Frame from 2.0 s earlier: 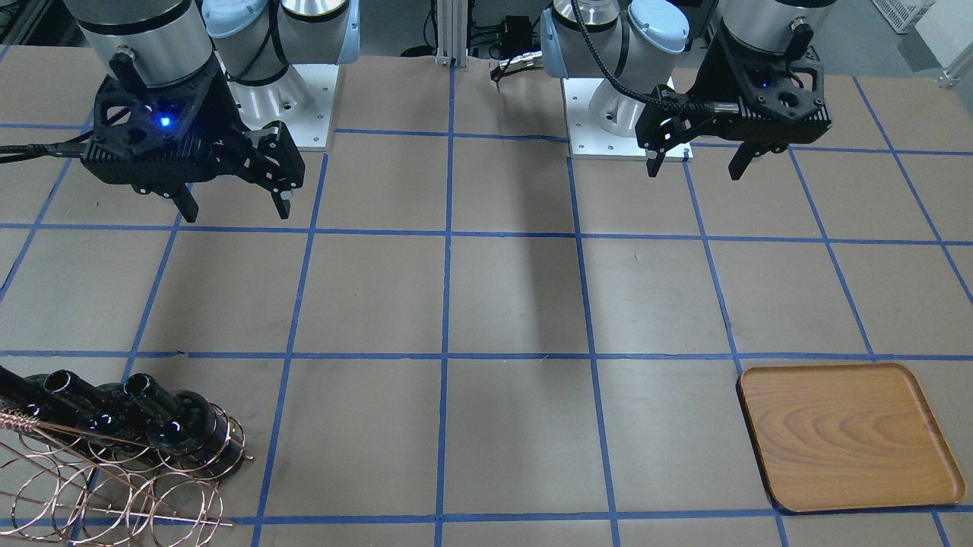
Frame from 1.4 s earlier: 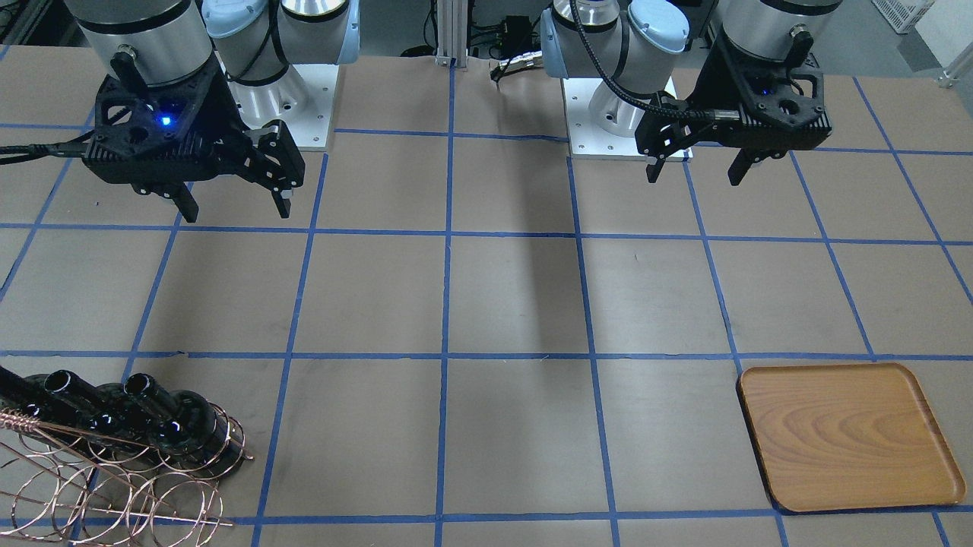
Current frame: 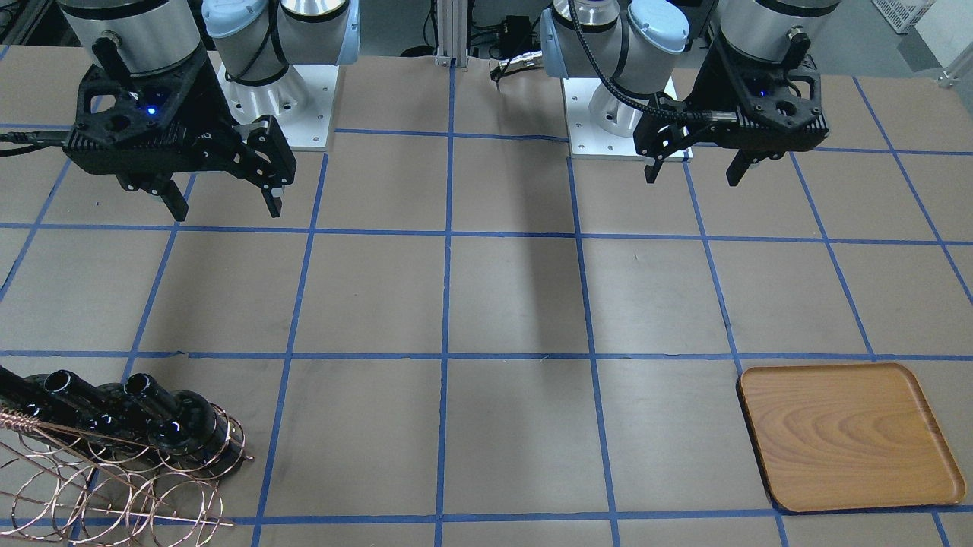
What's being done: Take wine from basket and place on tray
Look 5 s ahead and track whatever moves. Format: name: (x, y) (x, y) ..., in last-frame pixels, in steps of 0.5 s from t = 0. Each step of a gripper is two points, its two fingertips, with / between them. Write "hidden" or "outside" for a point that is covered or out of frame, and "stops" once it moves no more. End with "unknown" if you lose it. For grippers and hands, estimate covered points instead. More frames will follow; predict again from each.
dark wine bottle: (115, 410) (115, 410) (115, 410) (115, 410) (115, 410) (115, 410) (114, 409) (99, 402) (95, 350) (162, 317) (270, 305)
robot's right gripper: (273, 212)/(187, 216) (179, 237)/(88, 240) (115, 316)/(21, 324) (99, 369)/(19, 378) (104, 386)/(35, 394) (101, 388)/(45, 395) (87, 390)/(56, 394) (71, 382)/(38, 386) (49, 307)/(13, 310) (64, 217)/(27, 219) (205, 218)/(173, 218)

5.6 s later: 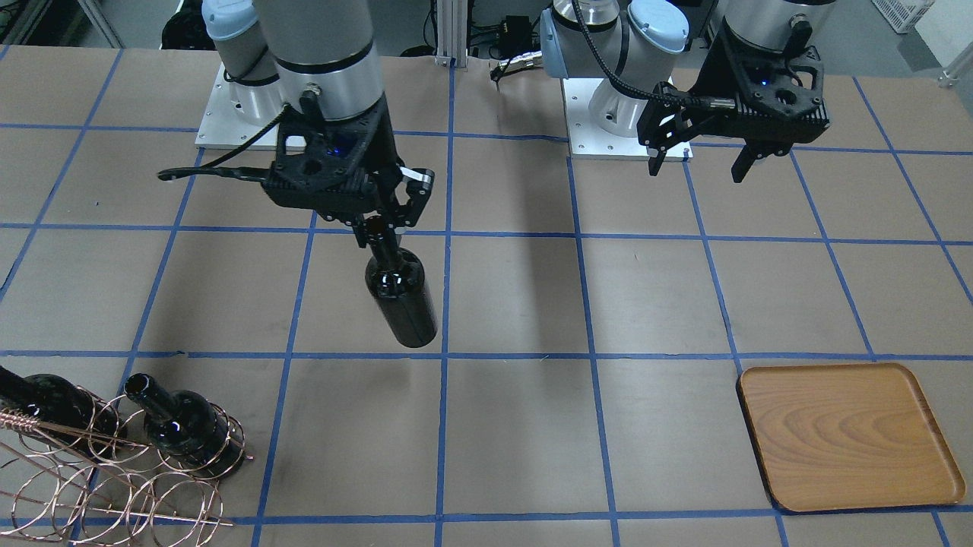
dark wine bottle: (398, 292) (453, 282) (468, 279) (474, 278) stops
robot's left gripper: (731, 178)/(655, 172) (734, 178)/(657, 170) (734, 178)/(657, 170) (733, 177)/(656, 169) (731, 176)/(655, 168) (697, 178)/(624, 178) (604, 189)/(534, 192) (546, 214)/(478, 217) (529, 232)/(463, 236) (512, 234)/(448, 237) (514, 234)/(452, 234)
robot's right gripper: (392, 242)/(364, 240) (456, 240)/(432, 237) (475, 237)/(452, 234) (483, 239)/(457, 236) (493, 215)/(426, 206) (398, 238)/(324, 228) (256, 255)/(174, 243) (254, 252)/(175, 242) (273, 243)/(196, 237) stops

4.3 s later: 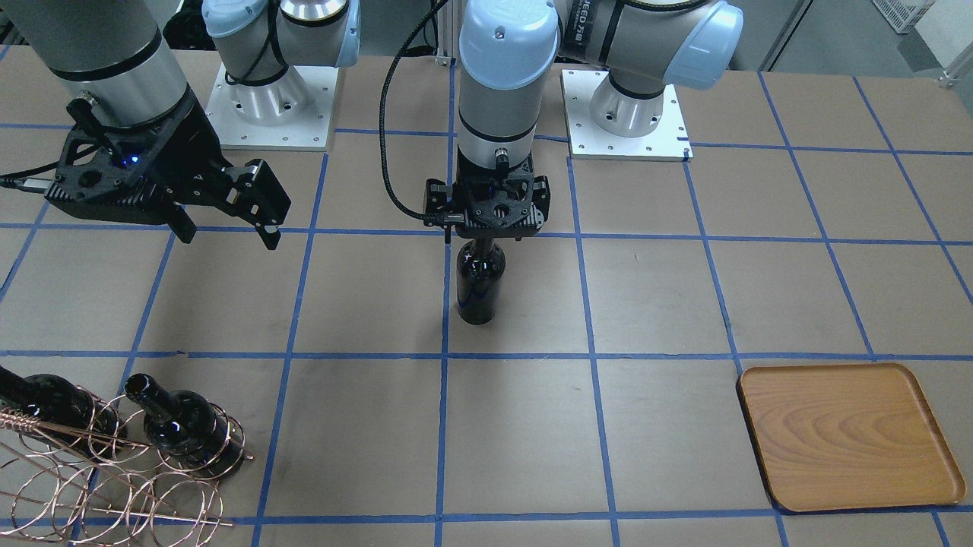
dark wine bottle: (480, 277) (480, 277) (480, 277) (480, 277) (480, 277) (511, 279) (606, 290) (726, 304) (828, 322) (842, 357) (855, 391)
robot's left gripper: (515, 235)/(450, 237) (514, 233)/(450, 234) (512, 235)/(455, 236) (502, 238)/(465, 238) (495, 238)/(473, 238) (518, 233)/(494, 233) (628, 241)/(602, 240) (785, 252)/(758, 250) (902, 285)/(877, 284) (932, 348)/(908, 347) (922, 364)/(899, 364)
robot's right gripper: (273, 243)/(196, 237) (277, 243)/(202, 237) (273, 239)/(197, 232) (270, 240)/(194, 233) (266, 230)/(186, 228) (262, 224)/(181, 222) (261, 217)/(180, 215) stops

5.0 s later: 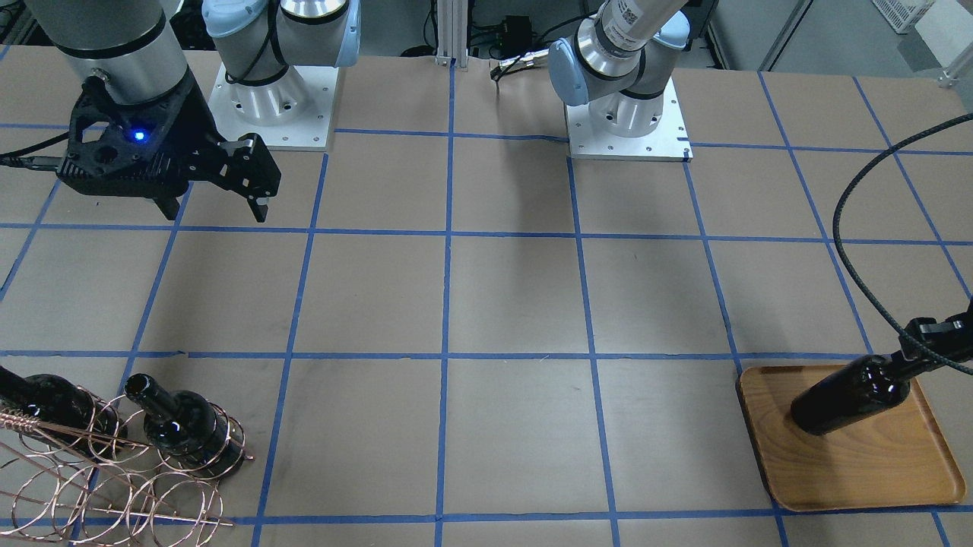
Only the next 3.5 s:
robot's left gripper: (922, 365)/(899, 364) (923, 370)/(899, 369) (923, 371)/(898, 371) (948, 363)/(894, 362) (946, 309)/(882, 305) (800, 254)/(726, 249) (711, 210)/(634, 201) (705, 202)/(627, 193)

